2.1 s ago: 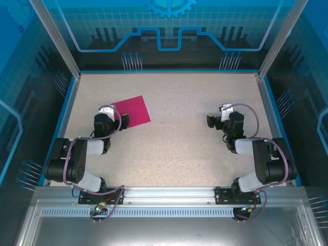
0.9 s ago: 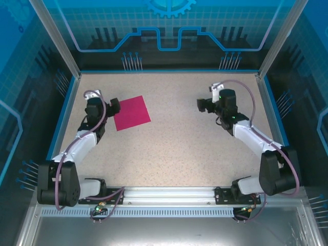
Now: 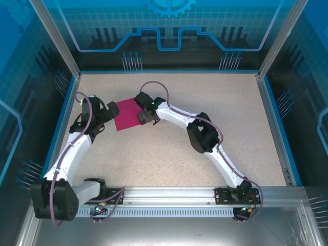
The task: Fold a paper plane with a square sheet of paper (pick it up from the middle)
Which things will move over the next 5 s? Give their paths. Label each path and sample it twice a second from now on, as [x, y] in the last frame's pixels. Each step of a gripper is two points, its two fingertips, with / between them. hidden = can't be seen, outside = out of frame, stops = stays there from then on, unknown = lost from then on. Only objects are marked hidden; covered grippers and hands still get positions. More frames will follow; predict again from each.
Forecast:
magenta paper sheet: [130, 113] [139, 116] [166, 123] [171, 128] [177, 134] [187, 144] [187, 144] [187, 143] [187, 143] [186, 143] [184, 143]
robot's left gripper: [97, 117]/[113, 107] [99, 119]/[115, 110] [103, 119]/[119, 110] [104, 119]/[119, 110] [105, 119]/[120, 110] [113, 124]/[126, 113] [122, 128]/[136, 118] [124, 129]/[137, 119] stops
robot's right gripper: [145, 119]/[160, 113] [154, 124]/[169, 116] [175, 126]/[190, 119] [152, 124]/[166, 119] [165, 134]/[180, 132] [175, 142]/[192, 139] [178, 147]/[195, 144] [179, 147]/[194, 145] [178, 144]/[195, 141] [177, 140]/[192, 137] [178, 139]/[185, 138]

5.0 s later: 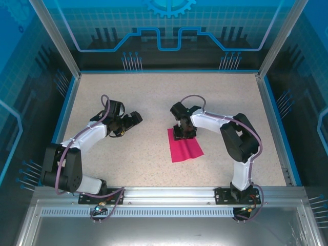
magenta paper sheet: [184, 143] [162, 137] [171, 141] stops
robot's left gripper: [126, 130]/[140, 121] [131, 128]/[144, 119] [143, 131]/[155, 123] [155, 137]/[161, 132] [158, 135]/[163, 132] [161, 136]/[164, 134] [161, 136]/[163, 134] [165, 138]/[166, 137] [167, 137]/[168, 137] [167, 139]/[167, 139] [166, 140]/[167, 140]
robot's right gripper: [178, 139]/[185, 138] [161, 131]/[164, 132] [171, 135]/[180, 135] [175, 135]/[183, 135] [174, 136]/[184, 136] [175, 137]/[185, 137] [175, 138]/[185, 137] [175, 138]/[185, 137] [175, 138]/[185, 137] [174, 138]/[185, 137] [179, 132]/[189, 132]

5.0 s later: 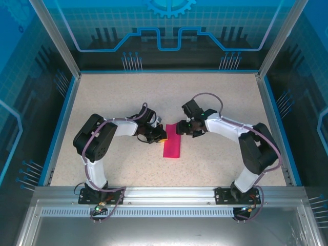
robot's right gripper: [179, 132]/[189, 133] [172, 138]/[172, 138] [172, 139]/[172, 139] [187, 139]/[187, 139] [171, 136]/[171, 136] [186, 131]/[186, 131] [173, 129]/[173, 129] [183, 123]/[183, 123] [180, 127]/[180, 127] [177, 142]/[177, 142] [178, 145]/[178, 145]

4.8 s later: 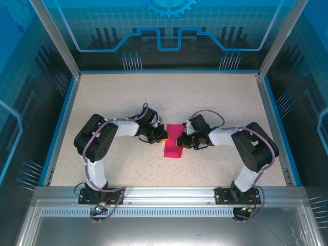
magenta paper sheet: [174, 141] [174, 141] [174, 141] [175, 141] [175, 141] [175, 141] [174, 139] [176, 139] [181, 142] stops
robot's left gripper: [167, 141]/[167, 141] [167, 141]/[167, 141] [167, 141]/[167, 141] [167, 141]/[167, 141] [167, 141]/[167, 141] [167, 141]/[167, 141] [167, 135]/[167, 135] [166, 130]/[166, 130] [176, 147]/[176, 146] [182, 153]/[183, 153] [183, 151]/[183, 151]
robot's right gripper: [177, 145]/[177, 145] [175, 145]/[175, 145] [175, 151]/[175, 151] [185, 156]/[185, 156] [173, 147]/[173, 147] [178, 155]/[178, 155] [178, 137]/[178, 137] [179, 133]/[179, 133] [188, 139]/[188, 139] [186, 145]/[186, 145] [185, 146]/[185, 146]

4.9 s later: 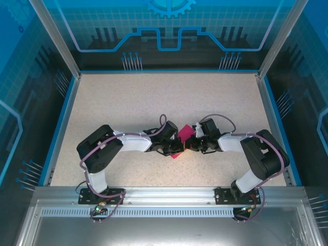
robot's left gripper: [182, 151]/[183, 151] [182, 151]/[182, 151] [181, 151]/[181, 151] [179, 151]/[179, 151] [175, 150]/[176, 150] [175, 150]/[175, 150] [180, 148]/[181, 148] [178, 145]/[178, 145] [174, 148]/[174, 148] [163, 154]/[163, 154] [140, 137]/[148, 131]
robot's right gripper: [185, 146]/[185, 146] [185, 146]/[185, 146] [190, 141]/[190, 141] [197, 136]/[197, 136] [188, 134]/[188, 134] [185, 141]/[185, 141] [185, 140]/[185, 140] [185, 140]/[185, 140] [184, 140]/[184, 140] [185, 140]/[185, 140] [163, 136]/[164, 136]

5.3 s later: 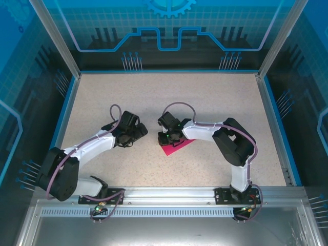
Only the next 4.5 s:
robot's left gripper: [130, 140]/[143, 132] [131, 140]/[147, 132] [144, 145]/[158, 138] [155, 153]/[167, 148] [162, 154]/[170, 150] [164, 154]/[171, 150] [168, 150]/[174, 147] [169, 150]/[174, 147] [168, 151]/[174, 148] [172, 148]/[176, 146]
robot's right gripper: [161, 142]/[163, 142] [172, 154]/[175, 152] [180, 136]/[184, 136] [175, 131]/[179, 131] [175, 130]/[178, 130] [175, 130]/[178, 130] [176, 132]/[179, 132] [178, 142]/[180, 142] [175, 146]/[176, 147] [175, 147]/[176, 147]

